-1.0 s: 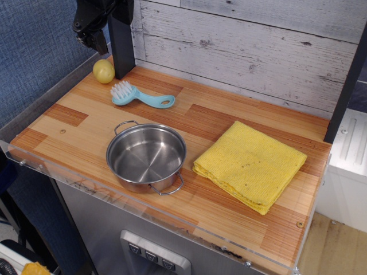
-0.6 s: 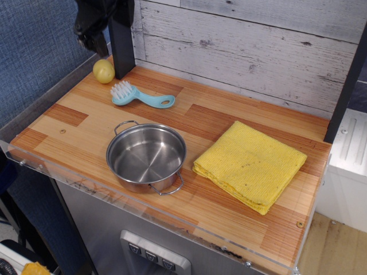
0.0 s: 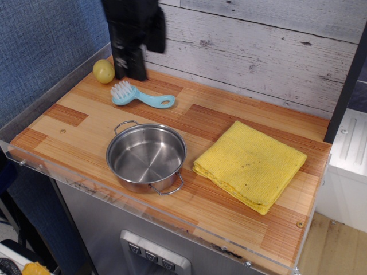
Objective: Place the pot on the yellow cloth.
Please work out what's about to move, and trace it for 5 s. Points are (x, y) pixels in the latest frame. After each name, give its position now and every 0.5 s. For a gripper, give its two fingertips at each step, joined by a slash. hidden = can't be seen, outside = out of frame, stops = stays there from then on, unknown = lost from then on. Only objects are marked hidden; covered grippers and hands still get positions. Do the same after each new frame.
steel pot: (147, 158) (147, 158) (147, 158) (143, 161) (134, 164) (118, 141) (102, 117) (140, 88) (188, 89) (221, 115) (240, 133)
black robot gripper: (139, 80)/(158, 52) (151, 110)/(171, 85) (143, 138)/(168, 115) (145, 158)/(168, 137) (158, 148)/(165, 143) (140, 123)/(147, 118) (123, 97)/(130, 93) (162, 69)/(168, 65) (213, 72)/(220, 67) (249, 99)/(255, 94) (270, 119)/(277, 115)

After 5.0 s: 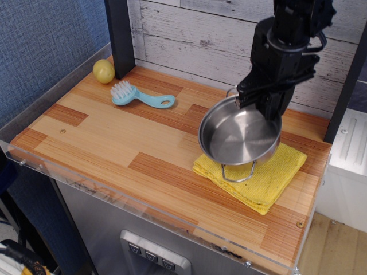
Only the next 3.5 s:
steel pot: (240, 133) (230, 145) (225, 152) stops
yellow cloth: (250, 166) (245, 166) (242, 167) stops
black robot gripper: (270, 119)/(277, 115) (258, 133)/(266, 129) (245, 143)/(260, 136) (232, 134)/(262, 121) (228, 117)/(266, 102) (223, 74)/(268, 55) (214, 49)/(261, 25) (214, 49)/(261, 26)

